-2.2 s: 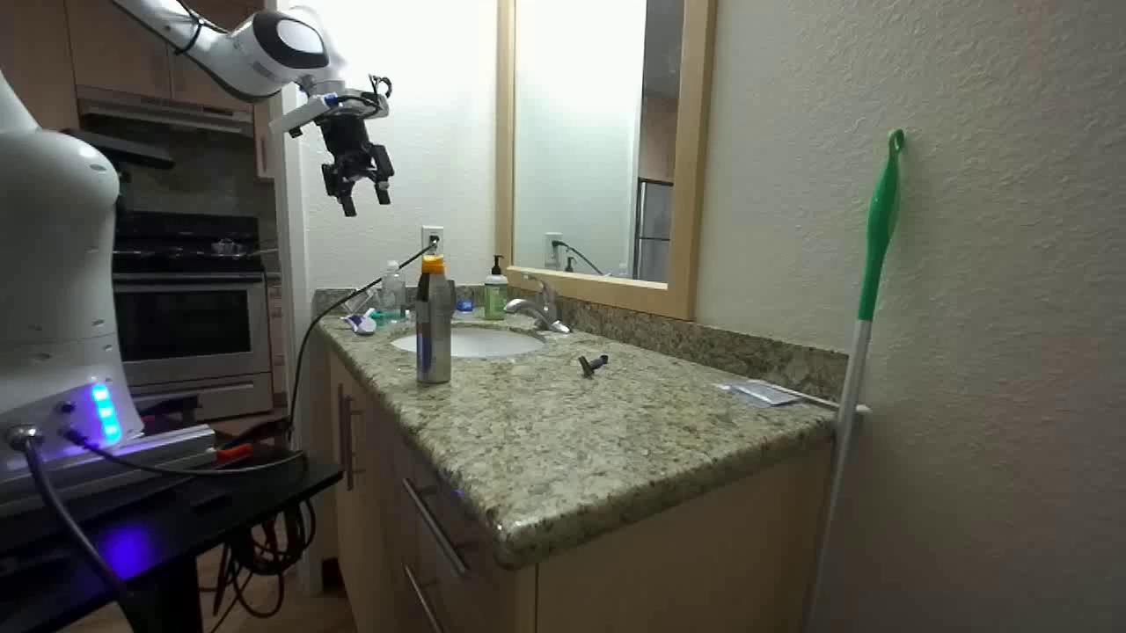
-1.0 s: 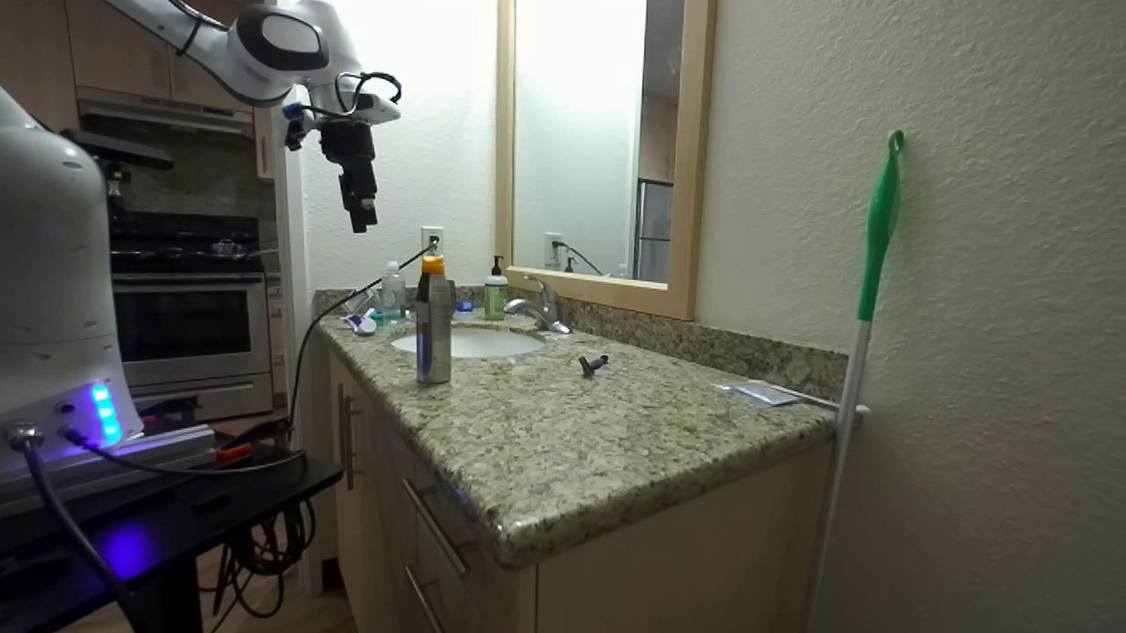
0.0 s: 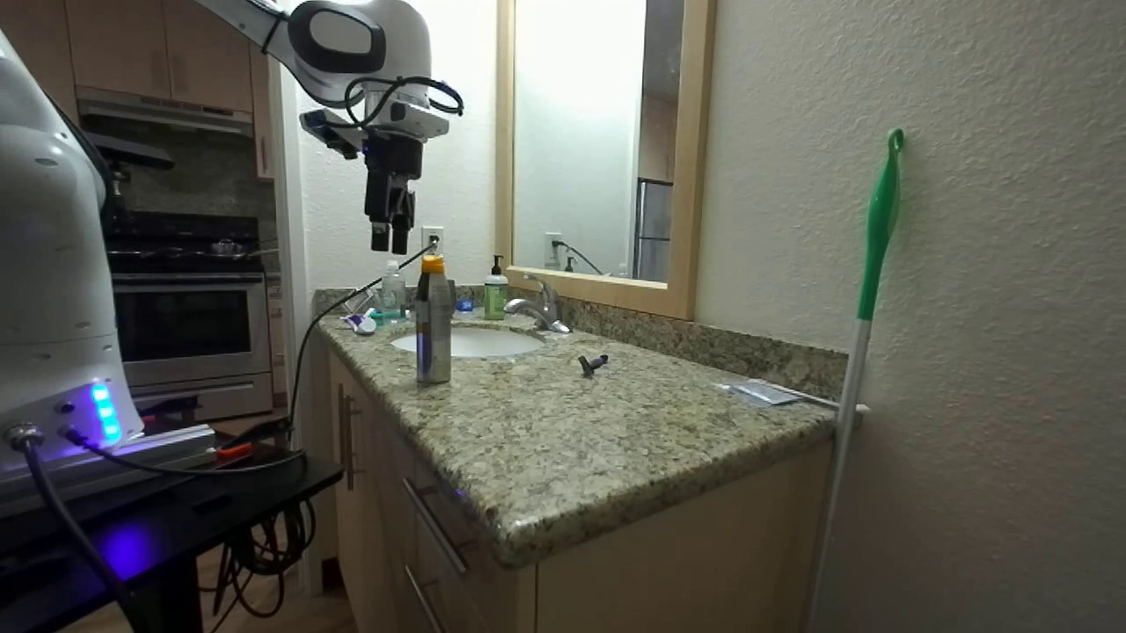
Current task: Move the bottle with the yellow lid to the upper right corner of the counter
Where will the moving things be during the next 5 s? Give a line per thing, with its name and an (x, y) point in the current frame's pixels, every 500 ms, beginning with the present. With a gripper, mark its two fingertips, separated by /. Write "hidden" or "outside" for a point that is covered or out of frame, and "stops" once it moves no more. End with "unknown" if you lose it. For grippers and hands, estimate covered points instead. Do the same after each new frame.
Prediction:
gripper: (384, 251)/(400, 255) (382, 279)/(404, 291) (397, 264)/(420, 273) (402, 250)/(426, 258) (423, 261)/(445, 263) (421, 269)/(444, 272) (422, 279)/(443, 281) (433, 279)/(444, 281) (440, 268)/(450, 268) (476, 155)/(485, 157) (441, 194)/(458, 196)

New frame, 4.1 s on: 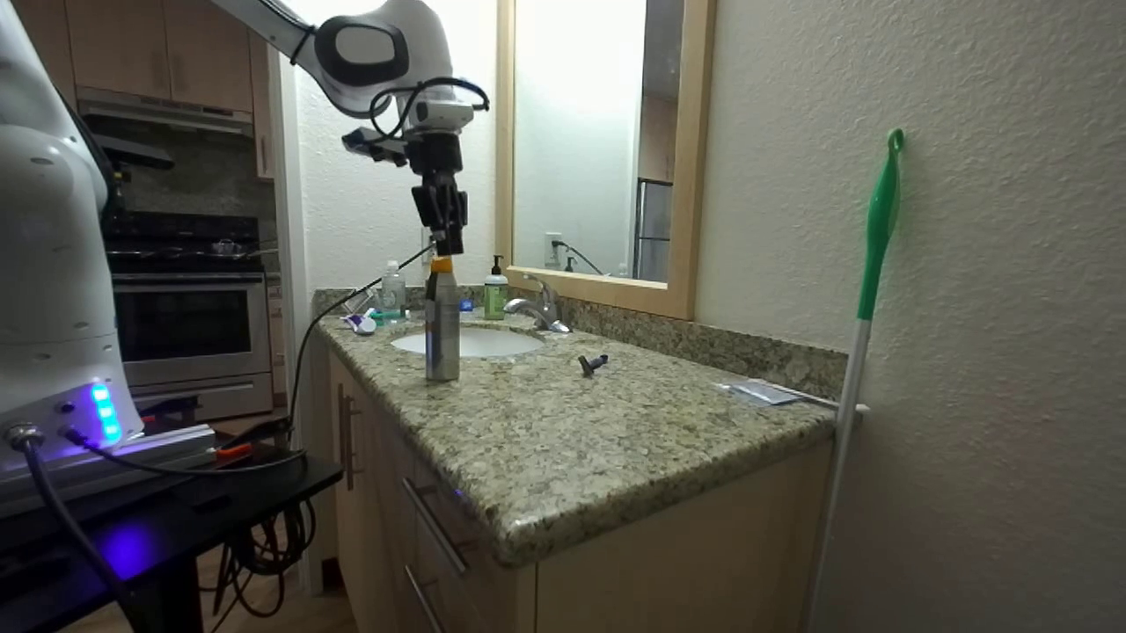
gripper: (446, 257)/(457, 255) (475, 152)/(486, 153) (437, 201)/(454, 203) (429, 214)/(447, 219) (430, 212)/(447, 216) (425, 219)/(443, 223) (422, 235)/(438, 240) (418, 233)/(436, 241) (399, 238)/(421, 246) (416, 249)/(440, 258) (428, 233)/(451, 243)

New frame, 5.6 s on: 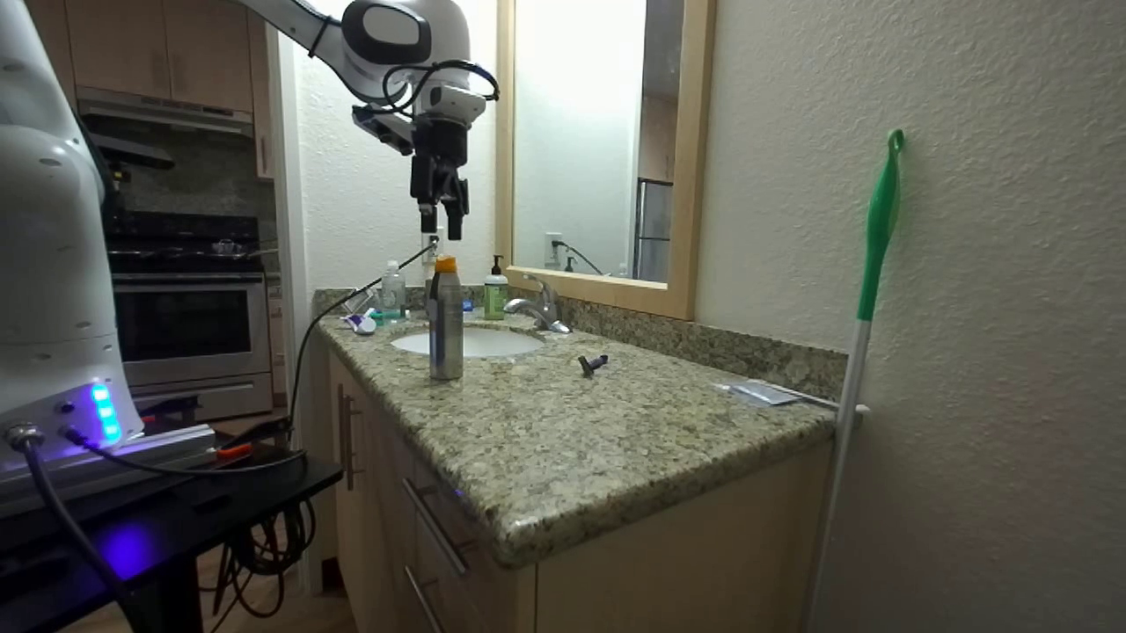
steel bottle with yellow lid: (445, 320) (445, 320) (445, 320) (445, 320) (445, 320) (441, 322) (457, 295) (489, 223) (493, 181) (546, 222) (603, 263)
gripper: (432, 233)/(454, 240) (432, 235)/(453, 243) (431, 248)/(453, 256) (430, 257)/(453, 267) (432, 264)/(451, 272) (436, 270)/(447, 273) (441, 264)/(452, 266) (486, 161)/(497, 167) (489, 123)/(498, 129) (537, 170)/(550, 175) (602, 218)/(620, 220)

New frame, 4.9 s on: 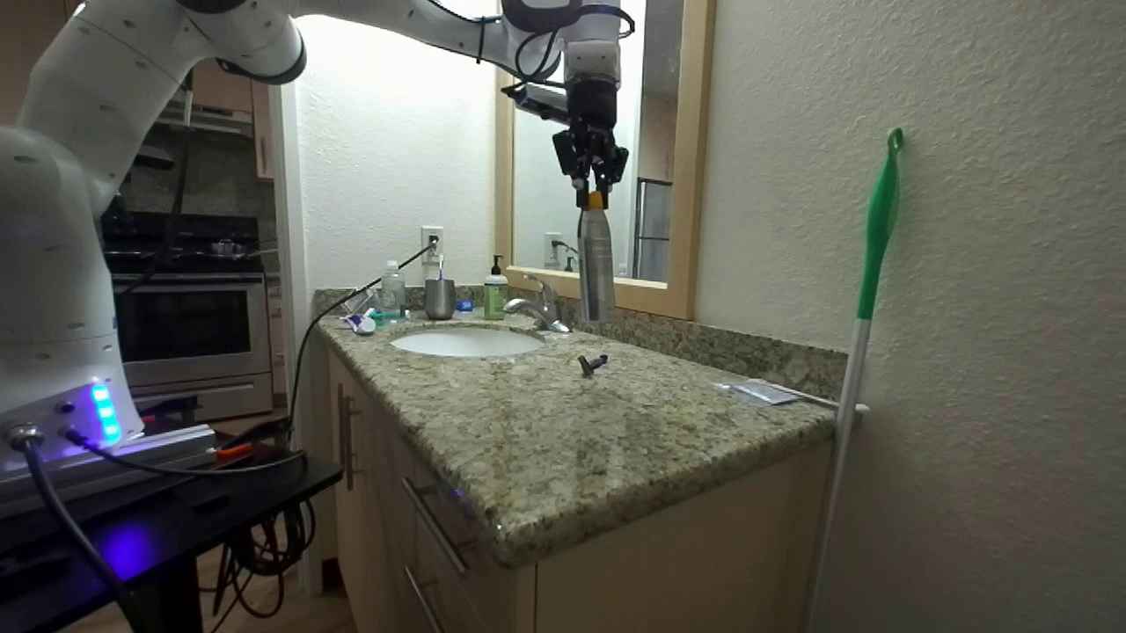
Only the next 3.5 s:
steel bottle with yellow lid: (595, 258) (628, 277) (657, 320) (650, 331) (642, 327) (652, 332) stops
gripper: (586, 208)/(602, 211) (617, 224)/(636, 226) (639, 264)/(662, 264) (632, 276)/(657, 278) (633, 270)/(656, 273) (641, 281)/(663, 283) (636, 286)/(674, 289) (639, 227)/(697, 221)

